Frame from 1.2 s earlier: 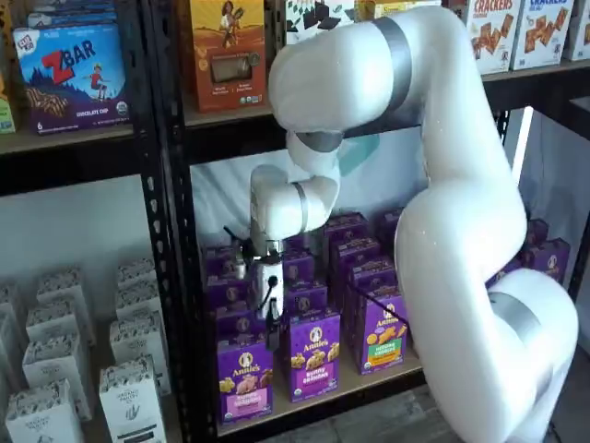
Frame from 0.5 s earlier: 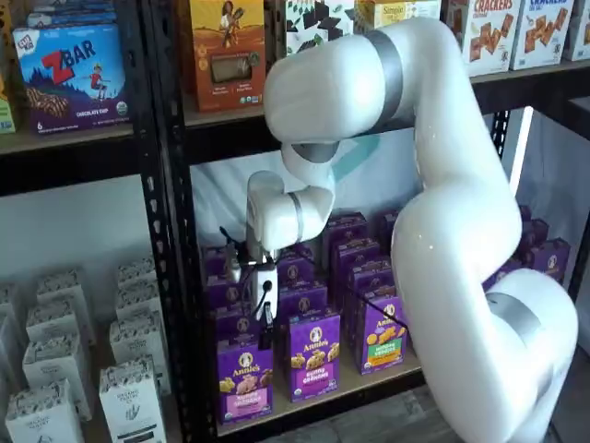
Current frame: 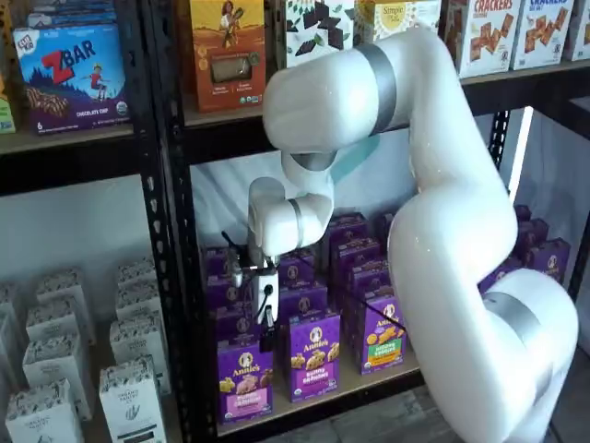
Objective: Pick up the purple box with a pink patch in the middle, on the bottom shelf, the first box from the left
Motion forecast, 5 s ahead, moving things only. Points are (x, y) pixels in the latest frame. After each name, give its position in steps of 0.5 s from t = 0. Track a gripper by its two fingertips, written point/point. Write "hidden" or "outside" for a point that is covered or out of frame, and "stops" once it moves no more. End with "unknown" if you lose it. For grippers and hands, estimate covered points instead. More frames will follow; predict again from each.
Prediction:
white gripper with black fingers: (265, 352)/(259, 334) (264, 356)/(258, 338) (263, 361)/(257, 343) (261, 369)/(254, 352) (260, 372)/(254, 354) (260, 372)/(254, 355) (260, 373)/(254, 357) (260, 372)/(254, 359) stops

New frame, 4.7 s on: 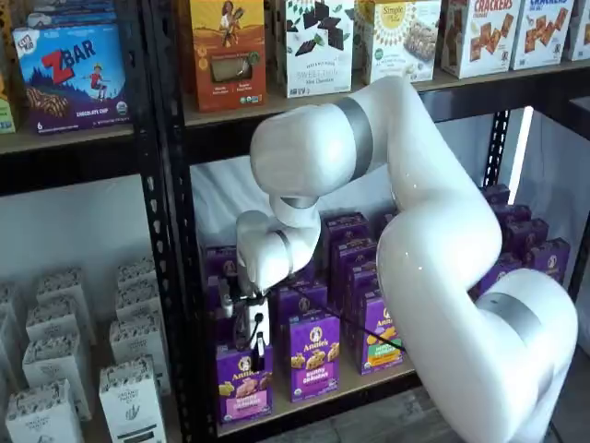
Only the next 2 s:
purple box with pink patch: (244, 382) (249, 385) (253, 388) (262, 389) (275, 389)
white gripper with black fingers: (258, 371)/(254, 360) (262, 372)/(258, 361) (267, 373)/(262, 362) (276, 373)/(271, 361) (289, 370)/(284, 359)

